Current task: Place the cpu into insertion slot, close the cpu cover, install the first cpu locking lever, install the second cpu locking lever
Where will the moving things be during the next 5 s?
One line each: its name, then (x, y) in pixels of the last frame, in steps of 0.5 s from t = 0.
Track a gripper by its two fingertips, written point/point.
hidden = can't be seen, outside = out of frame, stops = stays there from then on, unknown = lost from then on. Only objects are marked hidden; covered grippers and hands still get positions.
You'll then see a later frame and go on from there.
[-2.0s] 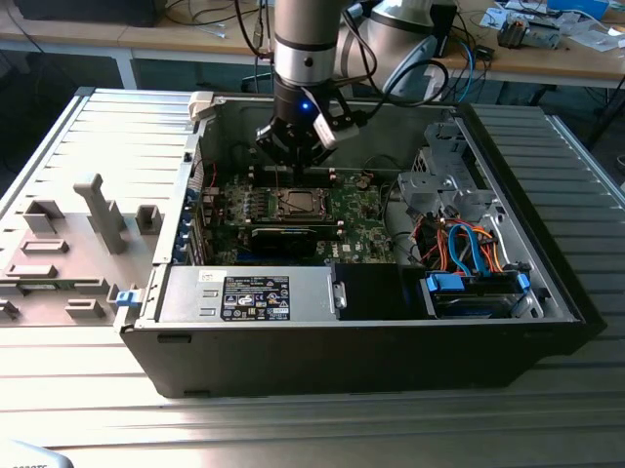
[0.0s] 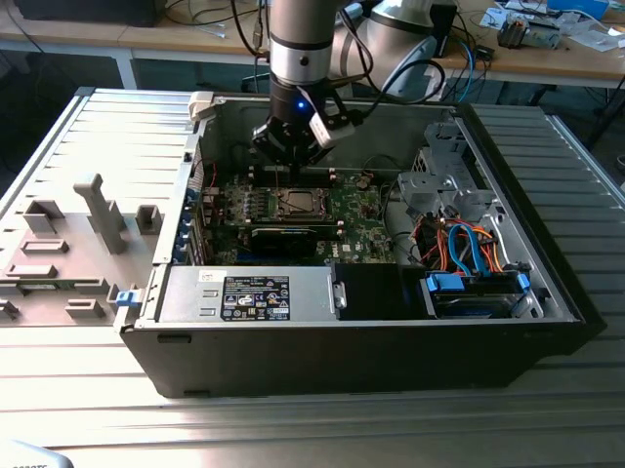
metal CPU locking lever: (276, 175) (276, 175) (276, 175) (276, 175) (276, 175) (276, 175) (276, 175) (276, 175) (279, 176) (285, 177) (290, 178)
gripper: (295, 182)/(294, 182) (294, 182)/(294, 182) (292, 181)/(292, 181) (287, 179)/(287, 179) (282, 177)/(282, 177) (275, 175)/(274, 175) (272, 174)/(272, 174) (272, 170)/(271, 170) (271, 166)/(271, 166) (272, 165)/(271, 165) (276, 170)/(276, 170)

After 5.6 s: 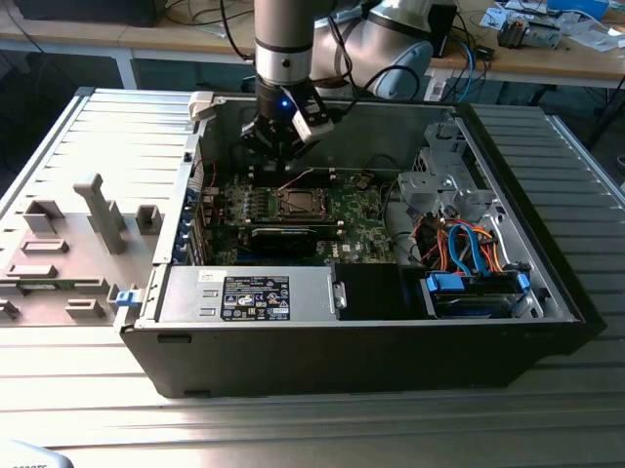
gripper: (282, 177)/(282, 177) (284, 180)/(284, 180) (285, 181)/(285, 181) (287, 182)/(287, 182) (291, 183)/(291, 183) (295, 184)/(295, 184) (299, 185)/(299, 185) (303, 186)/(303, 186) (306, 187)/(305, 187) (306, 186)/(306, 186) (306, 181)/(306, 181)

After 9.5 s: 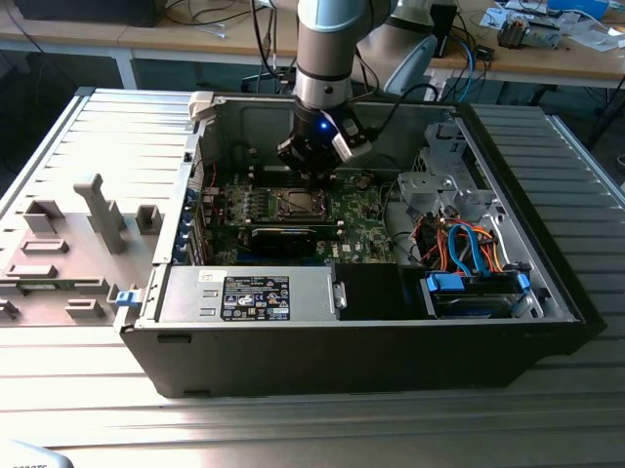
gripper: (312, 187)/(311, 187) (312, 184)/(312, 184) (313, 177)/(313, 177) (313, 181)/(313, 181) (314, 189)/(314, 189) (315, 191)/(314, 191) (316, 179)/(316, 179) (316, 185)/(316, 185) (317, 193)/(317, 193) (318, 200)/(317, 200) (317, 201)/(317, 201)

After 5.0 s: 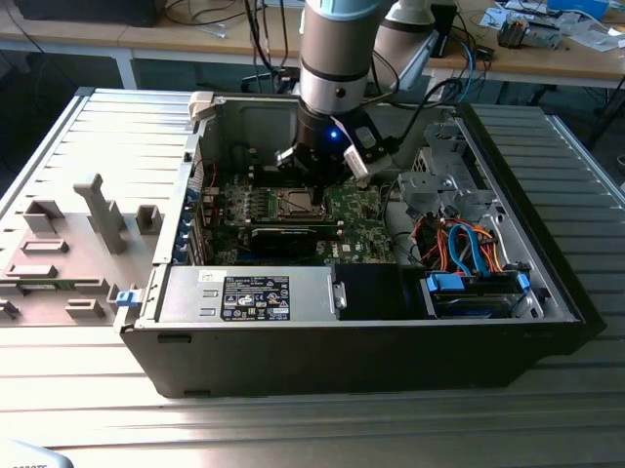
gripper: (317, 201)/(317, 201) (314, 204)/(313, 204) (311, 200)/(310, 200) (308, 205)/(307, 205) (301, 208)/(301, 208) (295, 209)/(295, 209) (289, 207)/(288, 207) (287, 211)/(287, 211) (286, 214)/(286, 214) stops

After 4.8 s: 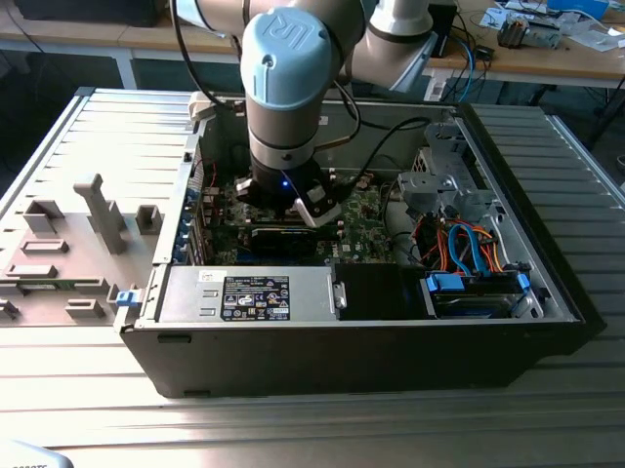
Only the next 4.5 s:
gripper: (282, 214)/(281, 214) (280, 216)/(280, 216) (279, 214)/(278, 214) (277, 214)/(277, 214) (276, 215)/(275, 215) (276, 216)/(275, 216) (283, 215)/(282, 215) (291, 211)/(291, 211) (294, 206)/(294, 206) (295, 205)/(294, 205)

